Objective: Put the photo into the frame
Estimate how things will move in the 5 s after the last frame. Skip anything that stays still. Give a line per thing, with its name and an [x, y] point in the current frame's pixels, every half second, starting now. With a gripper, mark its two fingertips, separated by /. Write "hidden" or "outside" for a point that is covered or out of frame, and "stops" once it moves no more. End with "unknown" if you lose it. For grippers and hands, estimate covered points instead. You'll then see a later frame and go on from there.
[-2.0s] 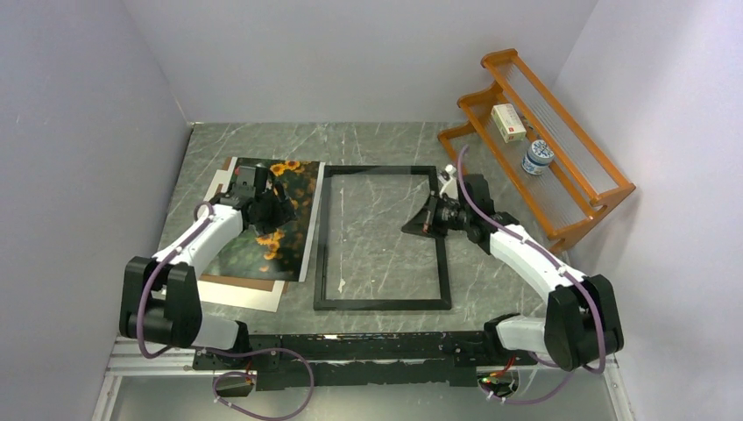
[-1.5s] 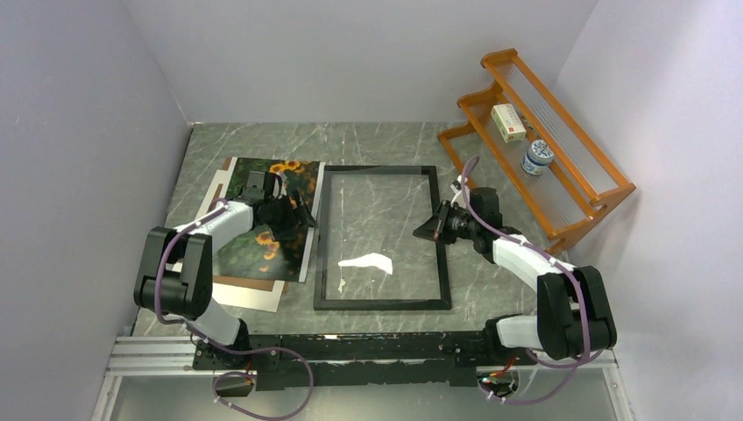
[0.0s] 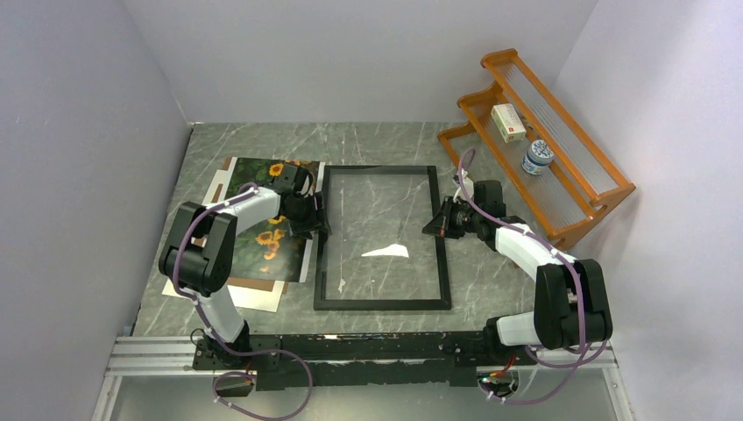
clear plastic sheet: [378, 233] [378, 233] [378, 233] [378, 232] [377, 231] [376, 230] [368, 220] [360, 211] [354, 207] [353, 209] [365, 218]
robot's left gripper: [312, 237]/[331, 232] [313, 237]/[331, 233] [313, 237]/[331, 233] [312, 237]/[331, 233] [313, 237]/[331, 233] [315, 235]/[332, 230] [301, 232]/[317, 224] [290, 225]/[306, 215] [283, 229]/[298, 218] [280, 232]/[297, 219] [298, 239]/[315, 228]
robot's right gripper: [424, 230]/[424, 230] [424, 227]/[425, 227] [425, 228]/[425, 228] [426, 228]/[426, 228] [414, 223]/[426, 227] [408, 220]/[414, 224] [407, 214]/[407, 214] [396, 205]/[396, 205] [391, 195]/[391, 195] [388, 201]/[388, 201] [404, 216]/[404, 216]

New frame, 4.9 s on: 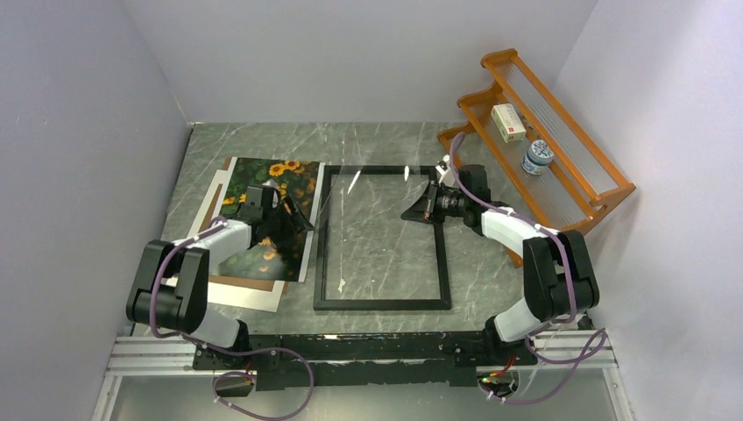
clear plastic sheet: [365, 217] [368, 223] [371, 229] [369, 227] [366, 225] [368, 226] [370, 228] [373, 230] [372, 226] [357, 213] [348, 208]
robot's left gripper: [296, 238]/[313, 227] [305, 238]/[321, 228] [304, 238]/[321, 228] [304, 237]/[320, 227] [301, 236]/[318, 226] [284, 228]/[302, 216] [283, 231]/[301, 218] [305, 236]/[323, 226] [311, 233]/[329, 226] [292, 215]/[311, 206] [277, 223]/[297, 211]
robot's right gripper: [402, 216]/[402, 216] [413, 224]/[413, 224] [412, 226]/[412, 226] [410, 227]/[410, 227] [407, 223]/[408, 223] [392, 204]/[392, 204] [398, 212]/[398, 212] [414, 223]/[414, 223] [412, 222]/[412, 222] [394, 198]/[394, 198] [376, 193]/[376, 193]

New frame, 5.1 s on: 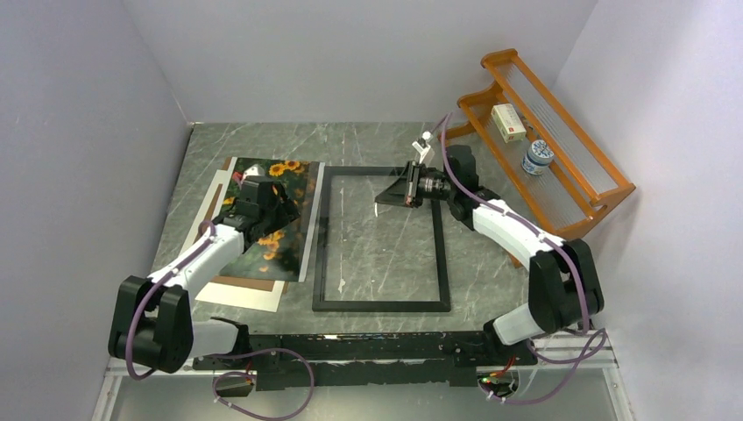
clear plastic sheet: [346, 207] [363, 224] [368, 226] [372, 229] [376, 230] stops
robot's left gripper: [279, 222]/[300, 210] [300, 235]/[320, 225] [312, 229]/[330, 221] [317, 225]/[335, 219] [319, 223]/[336, 217] stops
robot's right gripper: [377, 199]/[377, 199] [399, 218]/[399, 218] [408, 223]/[408, 223] [410, 226]/[410, 226] [411, 228]/[411, 228] stops

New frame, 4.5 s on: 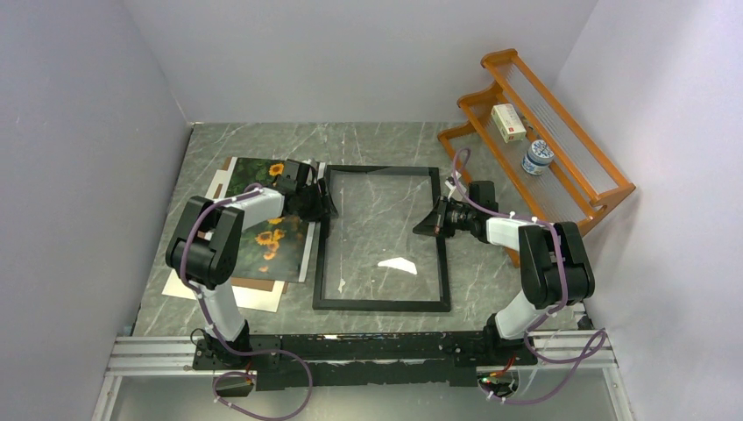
robot's left gripper: [321, 219]/[337, 214] [321, 218]/[337, 213] [321, 218]/[337, 213] [321, 218]/[338, 213] [321, 217]/[338, 212] [321, 217]/[340, 210] [320, 216]/[340, 209] [318, 216]/[335, 210] [315, 217]/[332, 210] [308, 230]/[328, 222] [305, 237]/[327, 230]

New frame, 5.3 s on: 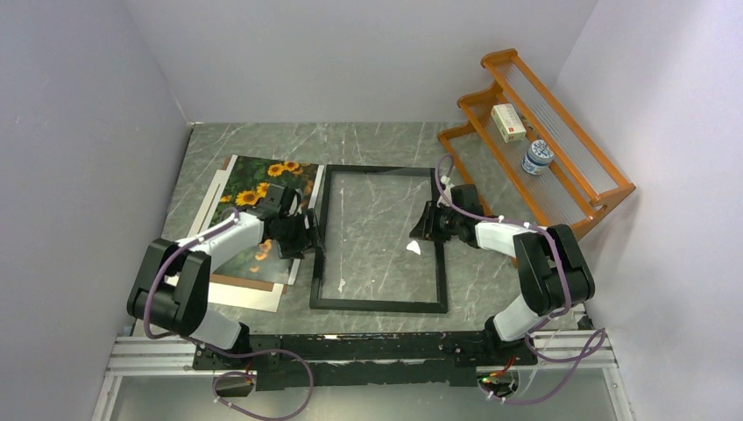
robot's right gripper: [410, 234]/[417, 236] [408, 231]/[423, 235] [410, 230]/[429, 235] [425, 225]/[448, 230] [430, 233]/[446, 237] [432, 225]/[448, 230] [427, 197]/[448, 204] [427, 189]/[447, 194] [426, 187]/[447, 193] [435, 222]/[457, 230] [436, 271]/[455, 278]

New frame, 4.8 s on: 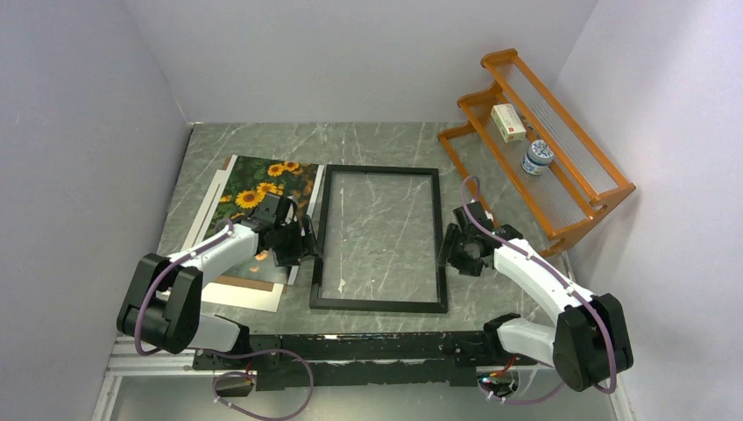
robot's right gripper: [440, 263]/[460, 270] [434, 287]/[449, 292] [435, 277]/[453, 283] [385, 274]/[396, 274] [345, 297]/[351, 294] [343, 295]/[351, 292] [353, 276]/[363, 273] [385, 290]/[395, 288] [385, 290]/[394, 288] [393, 268]/[407, 267] [398, 287]/[405, 287]

